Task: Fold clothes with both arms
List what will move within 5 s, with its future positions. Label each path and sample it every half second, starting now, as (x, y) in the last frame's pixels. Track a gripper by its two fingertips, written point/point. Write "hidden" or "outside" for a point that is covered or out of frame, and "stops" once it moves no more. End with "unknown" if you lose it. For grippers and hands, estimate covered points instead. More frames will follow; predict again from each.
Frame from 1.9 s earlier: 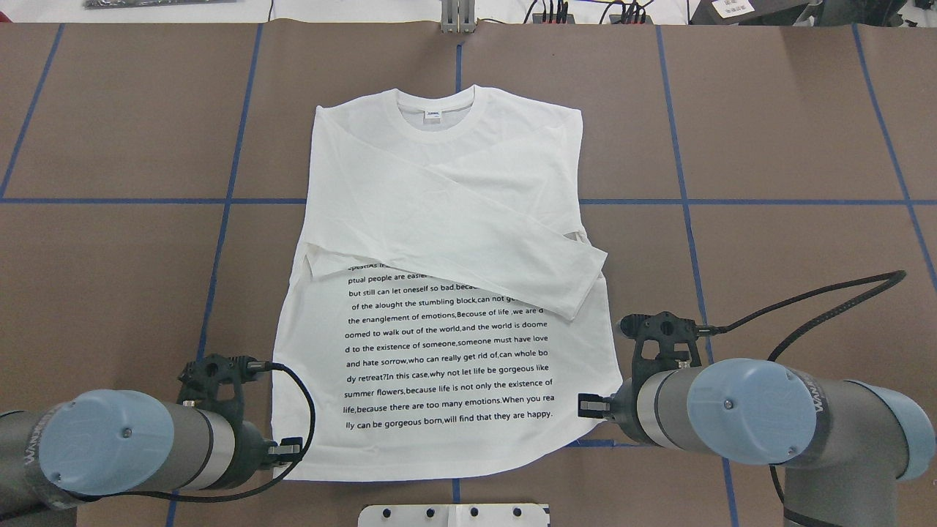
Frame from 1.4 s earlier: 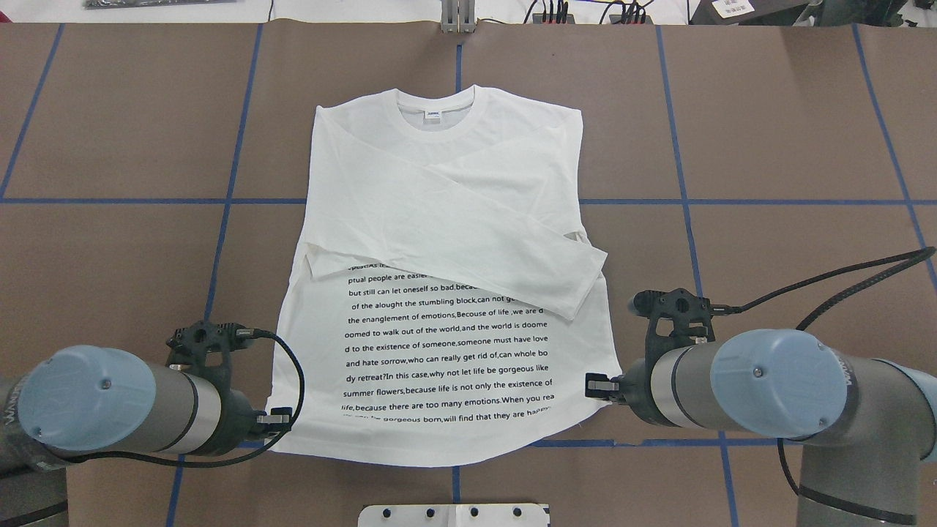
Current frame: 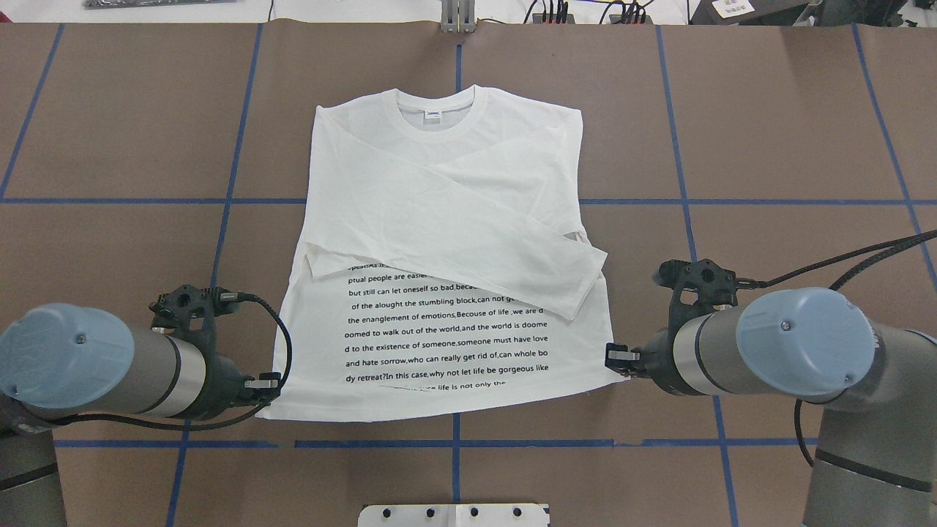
white T-shirt: (445, 262) (446, 249) (446, 232) (446, 210) (445, 189) (442, 184) (443, 182) (441, 177) stops
robot's left gripper: (266, 396)/(268, 396) (263, 379)/(265, 378) (283, 316)/(285, 316) (288, 220)/(290, 219) (292, 140)/(294, 140) (305, 114)/(307, 113) (303, 108)/(305, 107) (300, 102)/(301, 101) (295, 98)/(296, 97) (302, 92)/(304, 92) (299, 93)/(311, 88)
robot's right gripper: (624, 368)/(626, 368) (629, 354)/(630, 355) (617, 291)/(618, 292) (620, 197)/(621, 198) (601, 125)/(603, 126) (582, 99)/(583, 99) (587, 103)/(589, 103) (591, 107)/(592, 107) (591, 108)/(592, 109) (580, 104)/(582, 105) (572, 102)/(582, 106)

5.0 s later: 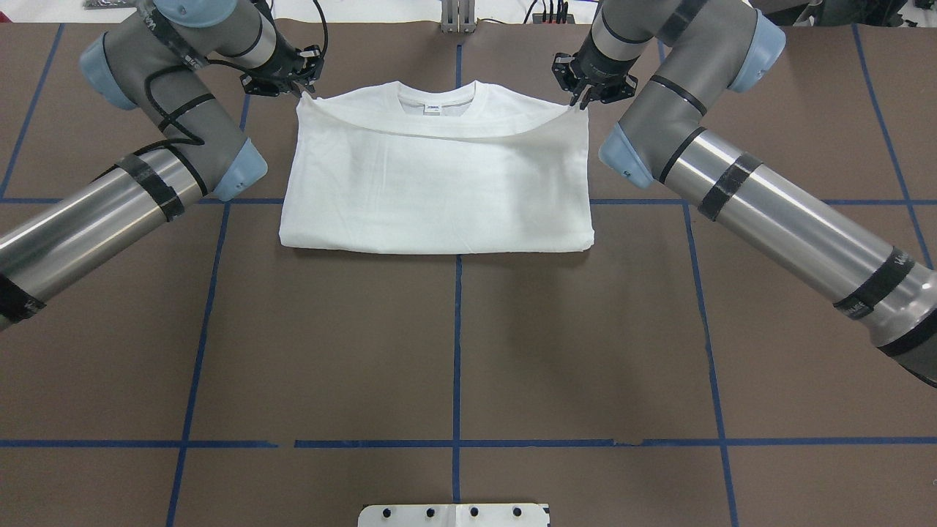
white T-shirt: (438, 171) (438, 171) (438, 171) (438, 171) (440, 173) (458, 183) (476, 193) (520, 222) (577, 295) (594, 356) (599, 375)
robot's left gripper: (302, 92)/(309, 89) (281, 96)/(326, 79) (283, 92)/(330, 74) (284, 91)/(331, 73) (281, 92)/(328, 74) (278, 93)/(325, 76) (279, 93)/(326, 75) (277, 92)/(325, 74) (272, 95)/(319, 77) (272, 95)/(319, 77) (281, 96)/(329, 78)
robot's right gripper: (573, 103)/(580, 105) (557, 100)/(603, 114) (561, 182)/(612, 195) (569, 236)/(619, 247) (569, 245)/(604, 252) (577, 247)/(586, 248) (595, 248)/(597, 248) (685, 295)/(687, 295) (702, 424)/(705, 424) outside (627, 511)/(667, 501)

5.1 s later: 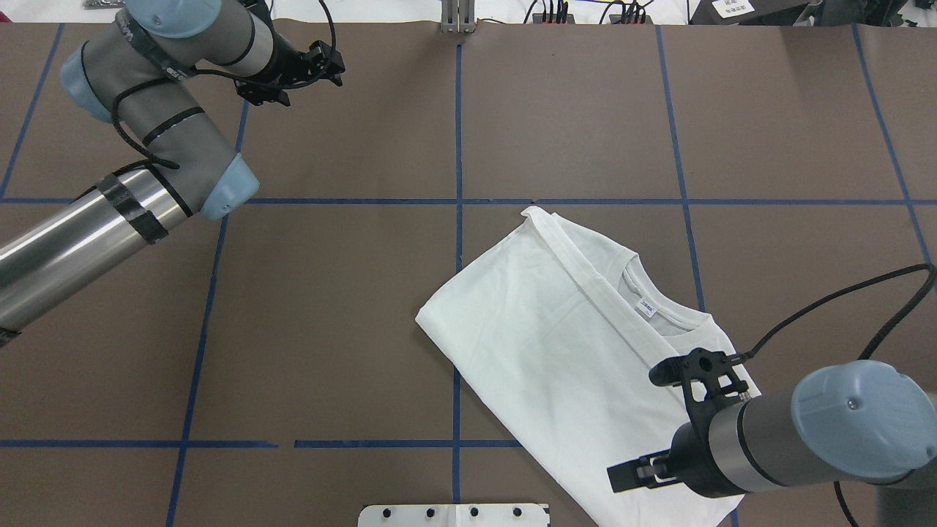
white T-shirt: (599, 375) (599, 375) (599, 375) (599, 375) (599, 375) (599, 372) (584, 356) (520, 307) (485, 273) (478, 256) (471, 239)
robot's left gripper: (289, 100)/(337, 83) (377, 198)/(425, 176) (403, 302)/(451, 276) (405, 335)/(451, 311) (414, 334)/(451, 315) (437, 319)/(438, 319) (409, 257)/(410, 257) (366, 202)/(367, 201) (377, 139)/(378, 139) (378, 103)/(379, 103) (364, 96)/(386, 86)
robot's right gripper: (615, 485)/(663, 474) (601, 363)/(661, 360) (601, 316)/(661, 317) (596, 311)/(656, 313) (598, 310)/(658, 312) (601, 309)/(660, 312) (601, 308)/(660, 311) (593, 305)/(652, 309) (588, 304)/(647, 309) (571, 300)/(629, 305) (562, 298)/(620, 302)

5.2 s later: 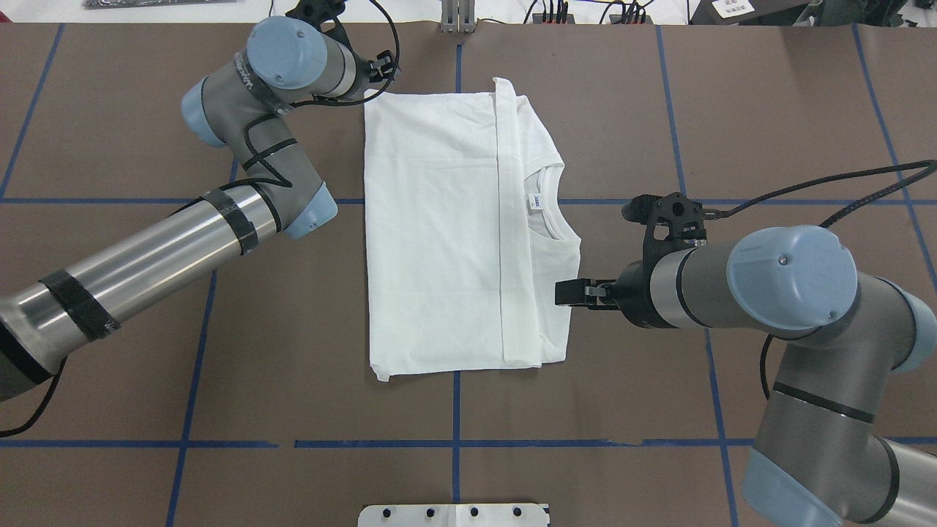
robot's left gripper: (349, 88)/(388, 71) (304, 110)/(348, 90) (297, 147)/(347, 127) (312, 178)/(364, 159) stops
robot's right gripper: (555, 297)/(613, 301) (521, 285)/(579, 283) (502, 293)/(557, 282) (492, 321)/(545, 302) (490, 342)/(542, 321) (491, 355)/(536, 335) (500, 351)/(526, 340) (505, 349)/(520, 342) (513, 345)/(513, 345) (515, 346)/(515, 346) (548, 349)/(548, 349)

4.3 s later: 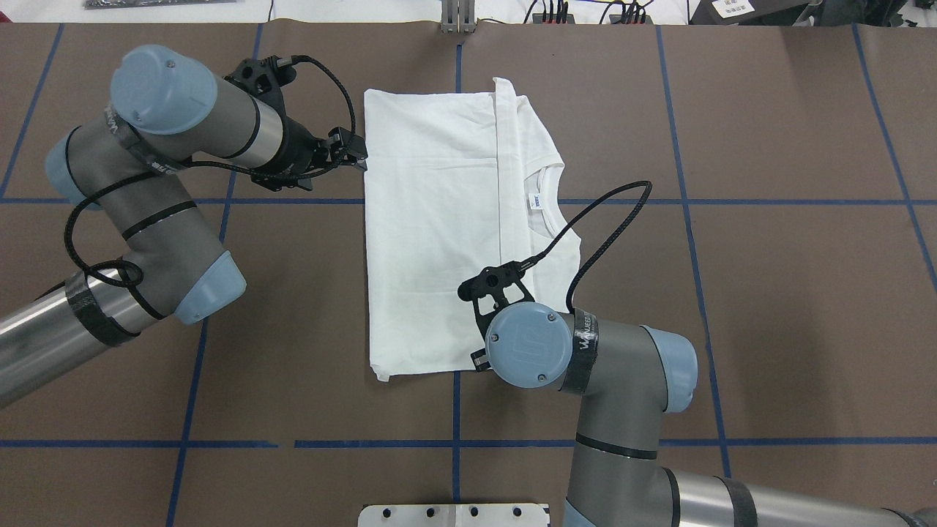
robot's right gripper: (513, 346)/(513, 346) (531, 348)/(531, 348) (565, 348)/(565, 348) (585, 338)/(586, 337) (563, 330)/(596, 315) (530, 311)/(581, 289) (533, 304)/(583, 282) (536, 310)/(585, 288) (546, 313)/(595, 291) (568, 309)/(618, 288) (591, 311)/(643, 290)

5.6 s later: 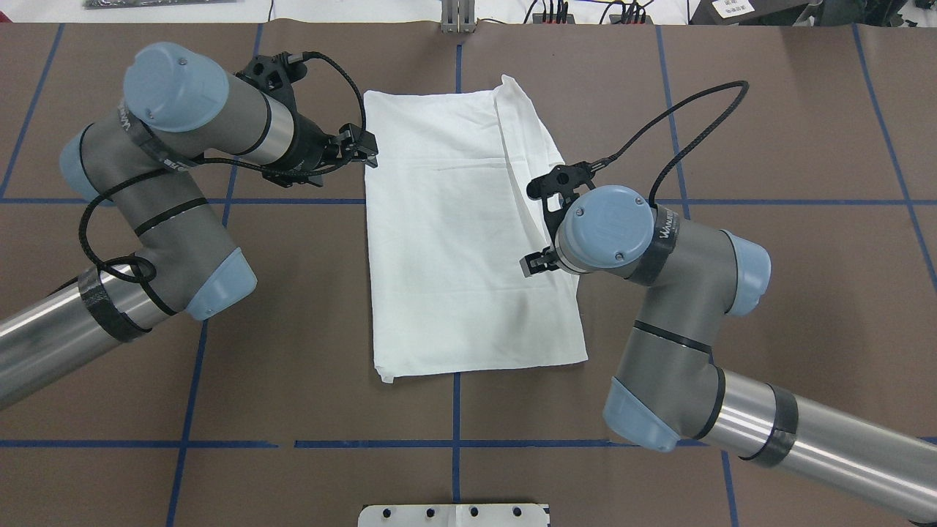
robot's left gripper: (323, 179)/(373, 162) (320, 175)/(370, 158) (315, 177)/(365, 160) (313, 175)/(363, 159) (312, 174)/(362, 158) (312, 174)/(362, 158) (312, 174)/(362, 158) (313, 173)/(363, 158) (332, 198)/(382, 180) (370, 297)/(420, 271) (373, 372)/(424, 348)
robot's right gripper: (543, 265)/(595, 247) (528, 243)/(579, 226) (541, 234)/(590, 215) (544, 234)/(592, 214) (517, 215)/(564, 195) (514, 210)/(561, 190) (544, 204)/(590, 186) (569, 188)/(617, 171) (566, 197)/(617, 184) (587, 223)/(641, 222) (599, 254)/(655, 257)

